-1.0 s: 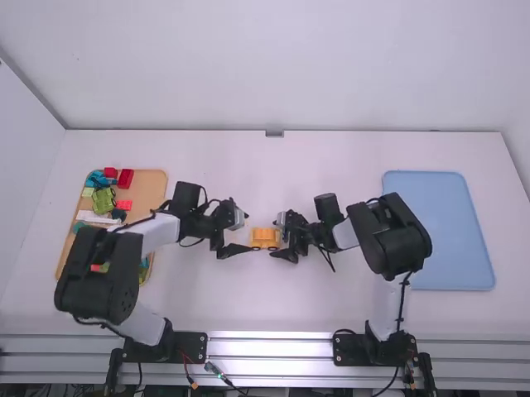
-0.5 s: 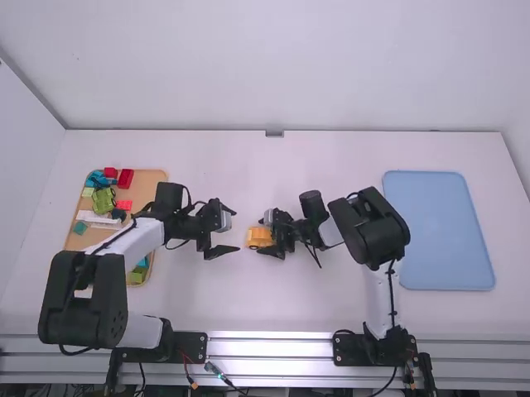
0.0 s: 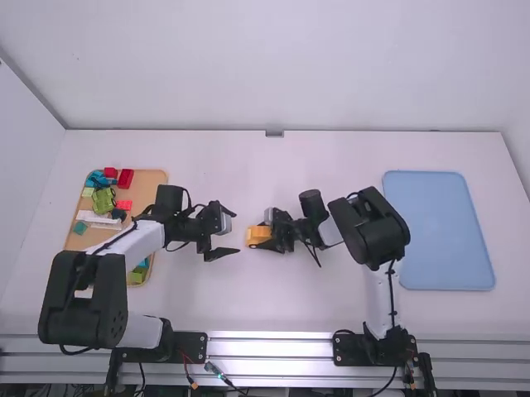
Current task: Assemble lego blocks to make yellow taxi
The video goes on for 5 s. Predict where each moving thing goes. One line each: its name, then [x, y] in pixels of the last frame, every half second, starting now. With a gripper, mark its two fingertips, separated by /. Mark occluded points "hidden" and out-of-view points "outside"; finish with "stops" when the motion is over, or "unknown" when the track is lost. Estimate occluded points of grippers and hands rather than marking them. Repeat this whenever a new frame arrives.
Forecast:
yellow lego taxi: [261, 237] [322, 212] [377, 195] [410, 209] [423, 217] stops
robot's left gripper: [236, 216]/[239, 250] [236, 213]/[239, 247] [237, 211]/[240, 245] [235, 204]/[240, 238] [231, 196]/[242, 228] [215, 181]/[238, 203] [185, 186]/[219, 201] [162, 193]/[197, 201] [156, 215]/[180, 216] [166, 227]/[176, 227] [170, 227]/[172, 227]
robot's right gripper: [257, 244]/[258, 227] [289, 220]/[295, 205] [374, 200]/[389, 193] [417, 208]/[435, 209] [407, 209]/[438, 215] [385, 181]/[421, 181] [327, 192]/[361, 177] [312, 189]/[343, 173] [358, 181]/[383, 178] [374, 215]/[385, 215] [373, 238]/[373, 238]

